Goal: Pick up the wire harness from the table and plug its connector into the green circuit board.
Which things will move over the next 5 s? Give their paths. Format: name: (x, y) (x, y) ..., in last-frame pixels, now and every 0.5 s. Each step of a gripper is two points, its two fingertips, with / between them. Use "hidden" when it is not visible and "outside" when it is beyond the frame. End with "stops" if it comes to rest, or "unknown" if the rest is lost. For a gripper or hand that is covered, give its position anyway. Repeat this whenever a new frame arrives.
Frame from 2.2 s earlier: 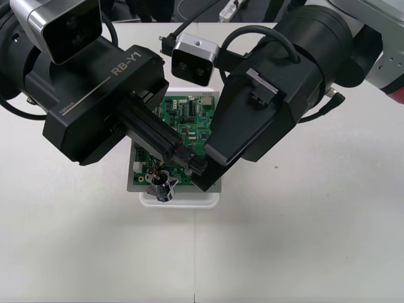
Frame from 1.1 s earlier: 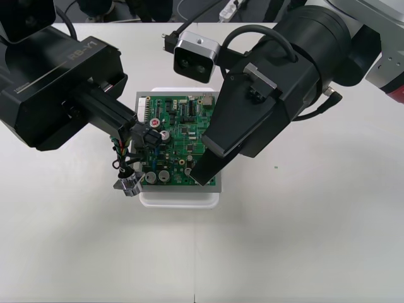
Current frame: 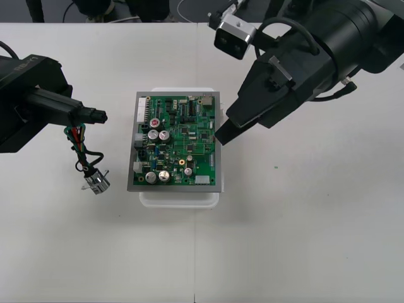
wire harness with connector: (87, 150) (86, 143) (88, 148) (92, 159) (96, 164) (99, 162) (101, 159) (102, 158) (103, 157) (105, 155) (107, 154)
robot's left gripper: (75, 118)/(75, 118) (73, 114)/(73, 113) (77, 125)/(77, 124) (88, 150)/(89, 149) (90, 153)/(91, 152) (97, 151)/(97, 150) (97, 147)/(97, 147) (97, 148)/(98, 147) (98, 147)/(98, 146) (99, 144)/(99, 143) (102, 144)/(102, 143)
robot's right gripper: (233, 120)/(221, 137) (248, 133)/(234, 128) (251, 155)/(238, 131) (252, 155)/(247, 119) (242, 148)/(242, 104) (231, 139)/(234, 92) (211, 131)/(217, 80) (205, 134)/(211, 83) (204, 143)/(209, 91) (204, 150)/(207, 99) (201, 155)/(204, 104)

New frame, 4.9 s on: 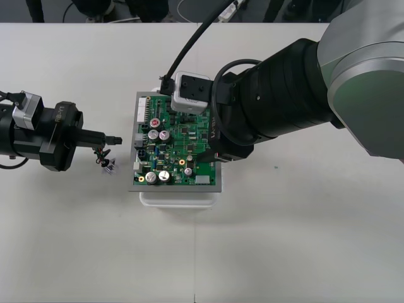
wire harness with connector: (106, 153) (110, 154) (114, 153) (115, 154) (116, 154) stops
robot's left gripper: (101, 144)/(101, 143) (106, 144)/(106, 143) (110, 145)/(110, 145) (112, 146)/(112, 145) (112, 147)/(113, 146) stops

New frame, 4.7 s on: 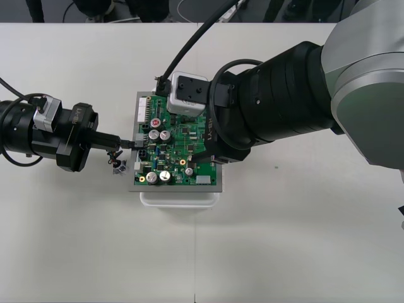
robot's left gripper: (116, 147)/(116, 147) (116, 147)/(116, 147) (116, 147)/(116, 146) (119, 148)/(119, 147) (120, 148)/(120, 148) (122, 149)/(122, 148) (122, 149)/(122, 149) (122, 149)/(122, 148) (114, 158)/(121, 131) (98, 163)/(110, 121) (71, 159)/(84, 115)

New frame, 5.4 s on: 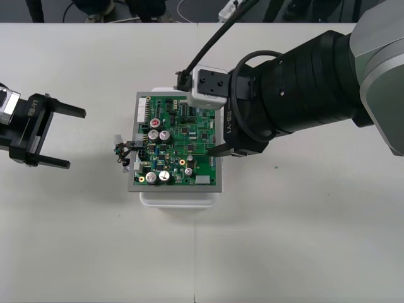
robot's left gripper: (66, 164)/(81, 120) (56, 152)/(71, 106) (60, 135)/(76, 89) (75, 139)/(89, 93) (88, 138)/(99, 92) (105, 131)/(110, 85) (112, 131)/(117, 84) (109, 132)/(113, 85) (97, 140)/(103, 93) stops
robot's right gripper: (212, 147)/(213, 94) (226, 140)/(228, 88) (252, 140)/(254, 90) (276, 128)/(274, 81) (293, 126)/(289, 79) (300, 129)/(296, 82) (308, 125)/(305, 78) (308, 130)/(304, 84) (312, 139)/(308, 94) (313, 139)/(309, 92) (313, 138)/(310, 91)

